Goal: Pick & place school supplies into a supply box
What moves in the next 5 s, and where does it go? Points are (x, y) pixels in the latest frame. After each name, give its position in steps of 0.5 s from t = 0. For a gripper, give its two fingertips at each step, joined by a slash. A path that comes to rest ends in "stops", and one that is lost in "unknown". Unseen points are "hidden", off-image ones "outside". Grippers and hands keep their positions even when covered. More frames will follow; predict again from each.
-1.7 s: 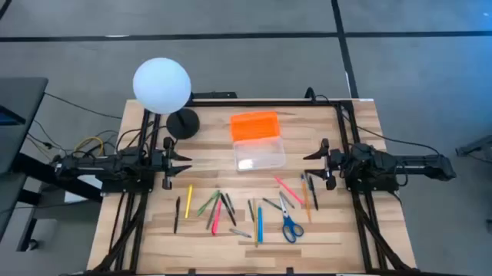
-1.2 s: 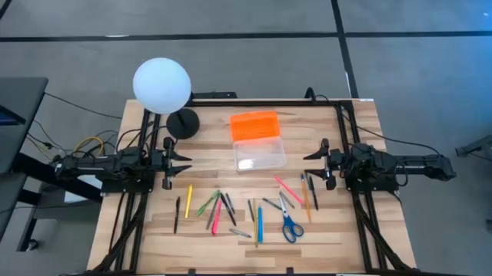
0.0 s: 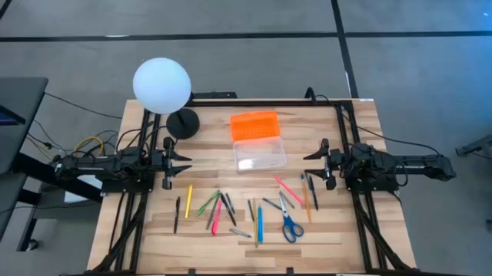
robot's left gripper: (192, 160)/(192, 165) (192, 160)/(192, 165) (192, 160)/(192, 164) (188, 153)/(188, 158) (172, 150)/(172, 155) (165, 158)/(164, 165) (209, 166)/(208, 172) (229, 177)/(228, 183) (218, 183)/(217, 188) (212, 187)/(212, 192) (210, 189)/(211, 194)
robot's right gripper: (304, 170)/(303, 159) (304, 170)/(303, 159) (305, 171)/(303, 160) (311, 155)/(310, 144) (315, 149)/(315, 138) (315, 148)/(315, 136) (319, 147)/(319, 135) (315, 156)/(314, 142) (287, 159)/(288, 146) (281, 168)/(286, 158) (295, 170)/(302, 163)

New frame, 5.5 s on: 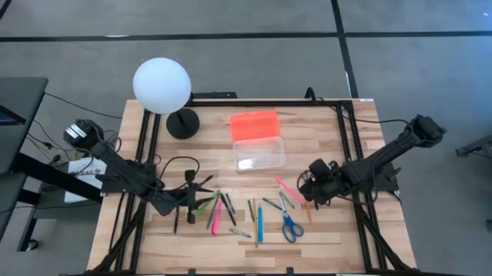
black pen: (314, 193) (314, 193) (314, 193) hidden hidden (310, 194) (312, 191) (291, 171) (273, 155) (266, 151) (259, 156)
robot's right gripper: (305, 182)/(310, 177) (313, 194)/(318, 190) (314, 194)/(321, 189) (314, 197)/(320, 192) (316, 196)/(319, 194) (319, 197)/(320, 196) (320, 191)/(321, 191) (301, 174)/(301, 174) (268, 153)/(268, 152) (267, 151)/(267, 150) (260, 154)/(261, 148)

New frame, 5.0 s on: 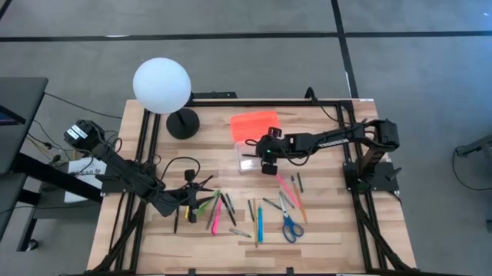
black pen: (259, 156) (257, 165) stops
robot's left gripper: (215, 191)/(215, 196) (214, 190)/(215, 194) (220, 196)/(220, 201) (211, 188)/(214, 192) (196, 194)/(199, 197) (188, 189)/(192, 193) (182, 192)/(189, 197) (186, 197)/(193, 202) (188, 199)/(194, 203) (191, 200)/(194, 203) (193, 200)/(194, 202)
robot's right gripper: (260, 154)/(261, 148) (269, 159)/(271, 151) (285, 175)/(287, 166) (289, 173)/(291, 165) stops

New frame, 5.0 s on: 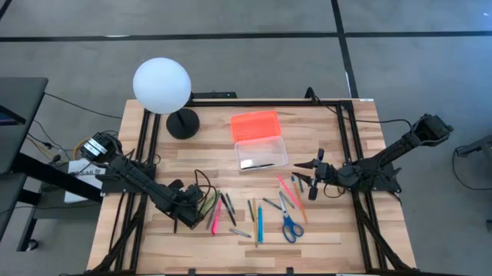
yellow marker: hidden hidden (198, 195) (202, 195) (217, 183) (236, 168) (251, 156) (255, 159) (257, 160) stops
robot's left gripper: (193, 200)/(194, 202) (195, 198)/(196, 199) (199, 191)/(200, 192) (203, 189)/(204, 190) (219, 178)/(220, 179) (246, 158)/(246, 159) (255, 154)/(256, 155) (256, 152)/(257, 155) (256, 158)/(257, 164) (238, 194)/(238, 200) (225, 197)/(227, 203)
robot's right gripper: (292, 172)/(294, 166) (292, 172)/(294, 166) (292, 172)/(294, 166) (292, 172)/(294, 166) (292, 172)/(294, 166) (292, 172)/(294, 166) (292, 173)/(294, 166) (292, 172)/(294, 166) (293, 173)/(295, 168) (296, 184)/(297, 178) (296, 182)/(300, 178)

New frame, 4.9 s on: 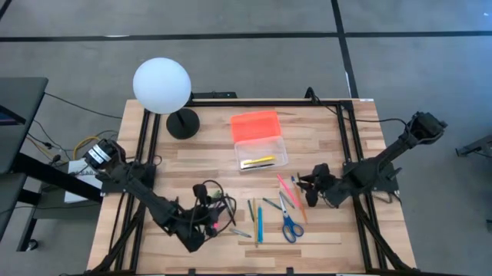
dark crayon: (300, 182) (300, 182) hidden hidden hidden (298, 182) (286, 169) (275, 157) (267, 156) stops
robot's right gripper: (296, 183)/(299, 178) (297, 183)/(301, 179) (301, 186)/(305, 182) (308, 188)/(309, 186) (308, 186)/(308, 186) (311, 179)/(311, 179) (303, 168)/(303, 168) (279, 158)/(279, 158) (271, 155)/(271, 155) stops

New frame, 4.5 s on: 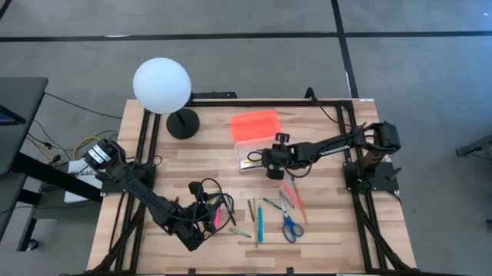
dark green crayon: (230, 203) (230, 203) (230, 203) (230, 203) (230, 203) (230, 203) (231, 203) (235, 202) (239, 200) (243, 199) (245, 198)
robot's left gripper: (221, 194)/(223, 200) (220, 204)/(221, 211) (210, 196)/(212, 202) (207, 194)/(210, 199) (208, 197)/(210, 203) (208, 200)/(210, 205) (205, 201)/(206, 203) (205, 200)/(206, 201) (206, 198)/(206, 199) (206, 185)/(206, 185) (230, 164)/(231, 165)
robot's right gripper: (270, 155)/(270, 151) (270, 157)/(272, 151) (281, 168)/(282, 161) (283, 181)/(283, 174) (285, 187)/(285, 181) stops

